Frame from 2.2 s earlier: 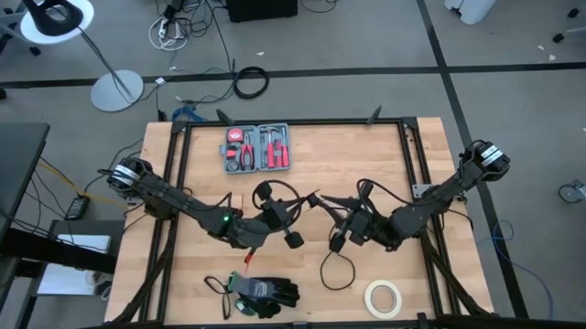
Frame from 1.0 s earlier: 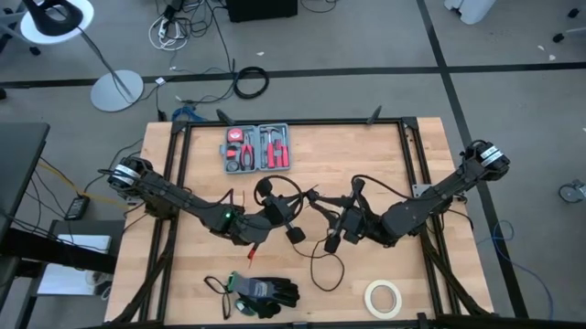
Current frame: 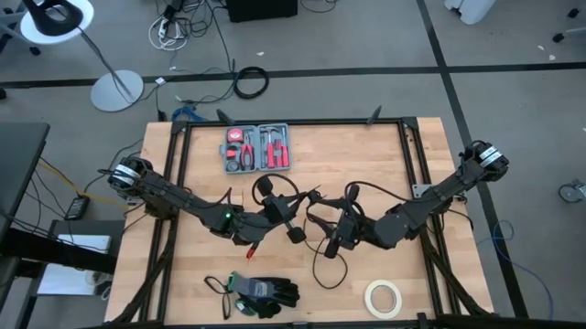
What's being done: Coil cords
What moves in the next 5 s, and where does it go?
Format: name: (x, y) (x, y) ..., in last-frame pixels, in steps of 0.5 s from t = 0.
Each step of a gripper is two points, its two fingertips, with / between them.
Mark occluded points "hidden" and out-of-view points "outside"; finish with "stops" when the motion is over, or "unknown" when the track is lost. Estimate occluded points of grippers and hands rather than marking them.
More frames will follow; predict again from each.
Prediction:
robot's left gripper: (307, 192)/(307, 192) (306, 192)/(306, 192) (307, 192)/(307, 193) (307, 191)/(307, 191) (308, 193)/(308, 193) (308, 193)/(308, 193) (312, 195)/(312, 195) (315, 199)/(315, 199) (315, 204)/(315, 204) (314, 204)/(314, 204) (311, 201)/(311, 201)
robot's right gripper: (308, 216)/(313, 202) (309, 218)/(315, 202) (311, 227)/(316, 210) (309, 228)/(313, 211) (307, 245)/(307, 227) (308, 247)/(308, 230) (312, 254)/(311, 239) (306, 234)/(307, 221) (317, 222)/(320, 210) (336, 201)/(343, 192) (330, 221)/(335, 210)

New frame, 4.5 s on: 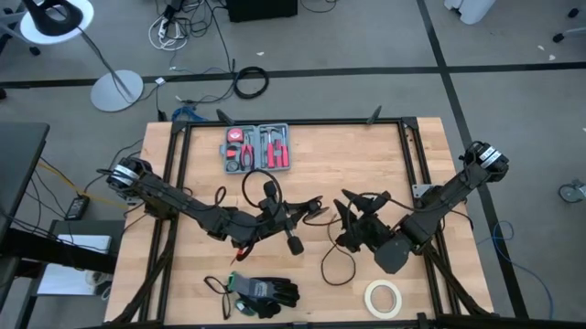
thin black cord: (329, 243) (329, 243) (331, 244) (333, 246) (333, 246) (333, 246) (333, 246) (333, 246) (334, 244) (337, 239) (339, 228)
robot's right gripper: (336, 201)/(343, 192) (330, 221)/(335, 210) (334, 235)/(336, 224) (339, 240)/(340, 228) (336, 244)/(336, 232) (326, 249)/(325, 237) (322, 246)/(322, 234) (321, 241)/(321, 234) (322, 237)/(322, 236) (333, 212)/(333, 211) (346, 190)/(346, 189)

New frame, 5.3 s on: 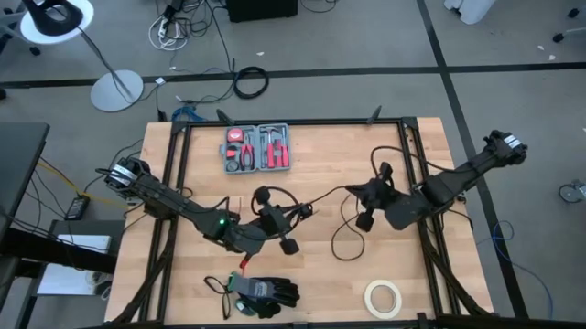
thin black cord: (338, 216) (333, 219) (327, 224) (320, 229) (317, 231) (320, 229) (324, 225) (331, 215) (328, 219) stops
robot's left gripper: (302, 205)/(302, 205) (299, 202)/(299, 202) (300, 200)/(300, 200) (301, 200)/(301, 200) (304, 194)/(304, 194) (312, 194)/(312, 194) (311, 203)/(311, 203) (310, 204)/(310, 204) (305, 199)/(305, 199) stops
robot's right gripper: (347, 189)/(347, 188) (340, 203)/(340, 202) (322, 214)/(323, 214) (308, 221)/(308, 221) (305, 221)/(305, 221) (303, 213)/(303, 213) (325, 199)/(325, 198) (334, 192)/(335, 192) (324, 219)/(325, 211) (322, 228)/(323, 218) (322, 226)/(323, 217)

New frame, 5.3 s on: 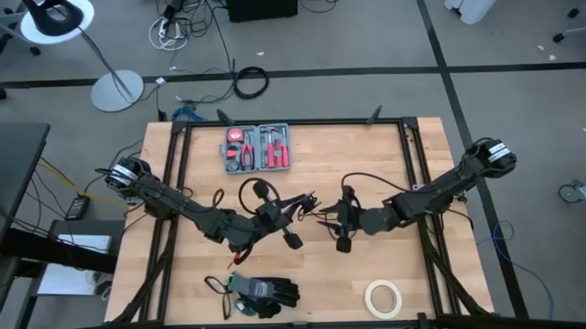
thin black cord: (325, 219) (324, 219) (324, 219) (325, 218) (324, 212) (322, 222) (318, 232) (310, 236) (303, 237) (306, 231) (306, 227)
robot's right gripper: (317, 221)/(319, 211) (304, 224)/(304, 212) (299, 223)/(300, 213) (299, 218)/(299, 217) (322, 192)/(322, 192) (330, 206)/(330, 206) (324, 218)/(324, 217) (304, 232)/(304, 231) (302, 217)/(302, 217) (298, 216)/(298, 216) (297, 210)/(297, 210)

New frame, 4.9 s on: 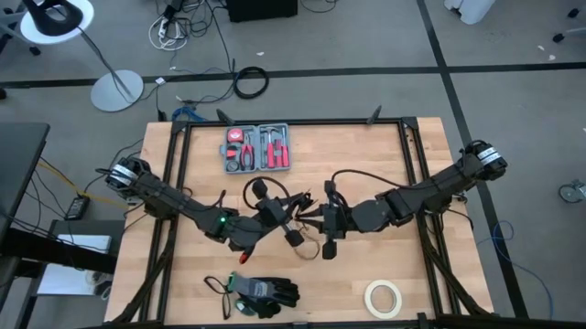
thin black cord: (305, 229) (306, 221) (306, 214) (307, 222) (306, 220) (305, 225) (306, 223) (306, 221) (312, 216) (318, 211) (314, 218)
robot's right gripper: (296, 217)/(296, 217) (300, 207)/(300, 207) (310, 204)/(313, 197) (310, 206)/(313, 198) (303, 209)/(306, 201) (300, 216)/(302, 208) (299, 211)/(300, 205) (299, 206)/(299, 206) (319, 198)/(319, 198) (325, 198)/(325, 198) (321, 208)/(321, 207)

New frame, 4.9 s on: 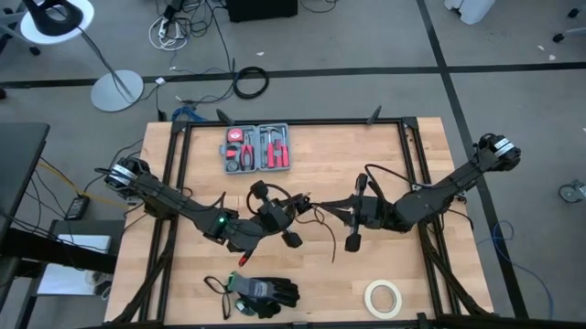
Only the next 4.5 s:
thin black cord: (314, 217) (305, 222) (295, 227) (308, 229) (310, 233) (310, 234) (316, 231) (316, 229) (315, 224) (317, 222)
robot's left gripper: (302, 194)/(302, 194) (294, 183)/(294, 183) (294, 182)/(294, 182) stops
robot's right gripper: (322, 207)/(323, 206) (307, 210)/(307, 209) (299, 212)/(299, 210) (299, 220)/(299, 213) (304, 227)/(305, 221) (307, 225)/(308, 219) (309, 223)/(310, 217) (310, 221)/(311, 215) (313, 217)/(313, 211) (312, 214)/(312, 213)

